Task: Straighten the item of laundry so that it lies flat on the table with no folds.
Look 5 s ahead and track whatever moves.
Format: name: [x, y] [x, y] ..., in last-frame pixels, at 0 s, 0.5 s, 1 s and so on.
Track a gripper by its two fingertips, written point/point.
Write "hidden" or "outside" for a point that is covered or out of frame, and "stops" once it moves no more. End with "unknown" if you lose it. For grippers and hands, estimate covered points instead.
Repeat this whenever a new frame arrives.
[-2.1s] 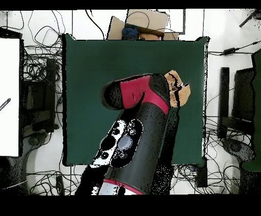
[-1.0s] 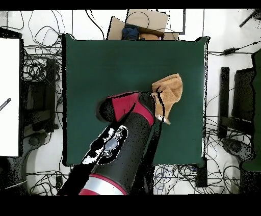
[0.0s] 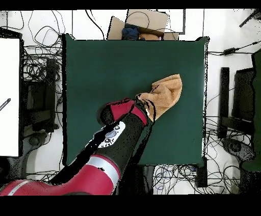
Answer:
tan towel: [160, 97] [159, 97] [157, 96] [154, 96] [150, 95] [145, 93] [142, 93] [139, 93] [136, 93] [129, 93] [127, 91]
gripper: [144, 102]/[145, 102] [142, 101]/[142, 101] [138, 94]/[138, 94] [135, 95]/[135, 95] [128, 88]/[128, 88] [119, 84]/[119, 84] [115, 86]/[116, 86] [112, 88]/[113, 88] [111, 88]/[111, 88] [102, 92]/[102, 92] [99, 93]/[99, 92]

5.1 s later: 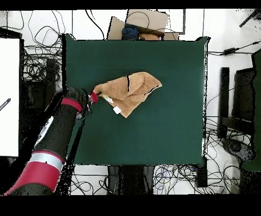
gripper: [99, 93]/[100, 93] [102, 93]/[102, 93] [101, 93]/[101, 93] [102, 93]/[102, 93] [103, 96]/[103, 96] [101, 97]/[101, 97] [98, 95]/[98, 95] [95, 93]/[95, 93] [93, 92]/[93, 92] [92, 93]/[93, 93] [93, 95]/[93, 95]

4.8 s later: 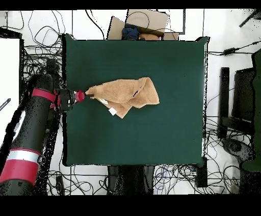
tan towel: [125, 95] [124, 95] [123, 94] [120, 94] [118, 94] [116, 94] [116, 94] [115, 93] [114, 92] stops
gripper: [93, 95]/[93, 95] [93, 93]/[93, 93] [90, 90]/[90, 90] [86, 92]/[86, 92] [85, 96]/[85, 96] [81, 98]/[81, 98] [81, 96]/[81, 96] [80, 91]/[80, 91] [80, 86]/[80, 86] [81, 83]/[81, 83] [81, 85]/[82, 78]

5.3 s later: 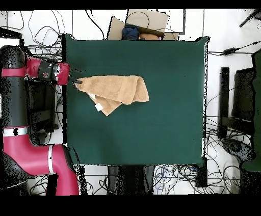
gripper: [83, 81]/[84, 73] [83, 79]/[84, 71] [80, 79]/[82, 71] [78, 71]/[84, 66] [98, 61]/[109, 61] [116, 64]/[125, 66] [118, 65]/[127, 67] [117, 64]/[126, 66] [113, 61]/[123, 63] [118, 61]/[127, 63] [129, 63]/[138, 66]

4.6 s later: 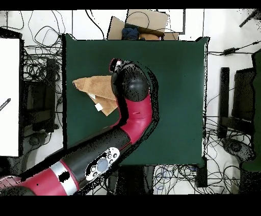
gripper: [121, 61]/[130, 64] [131, 63]/[139, 67] [129, 65]/[137, 68] [124, 65]/[131, 68] [120, 65]/[128, 68] [117, 63]/[125, 66] [111, 64]/[119, 67] [110, 71]/[117, 75] [115, 79]/[122, 82] [118, 82]/[125, 85] [117, 83]/[124, 86]

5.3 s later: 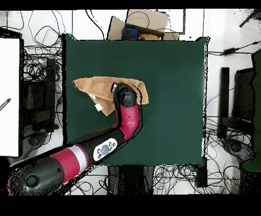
tan towel: [113, 93] [112, 93] [112, 94] [112, 94] [113, 95] [114, 96] [114, 97] [114, 97] stops
gripper: [117, 86]/[124, 88] [116, 90]/[124, 91] [117, 91]/[124, 92] [117, 93]/[125, 94] [119, 97]/[126, 98] [122, 100]/[129, 103] [122, 101]/[129, 104] [122, 103]/[129, 105] [123, 106]/[130, 109] [130, 112]/[137, 114] [133, 116]/[140, 118]

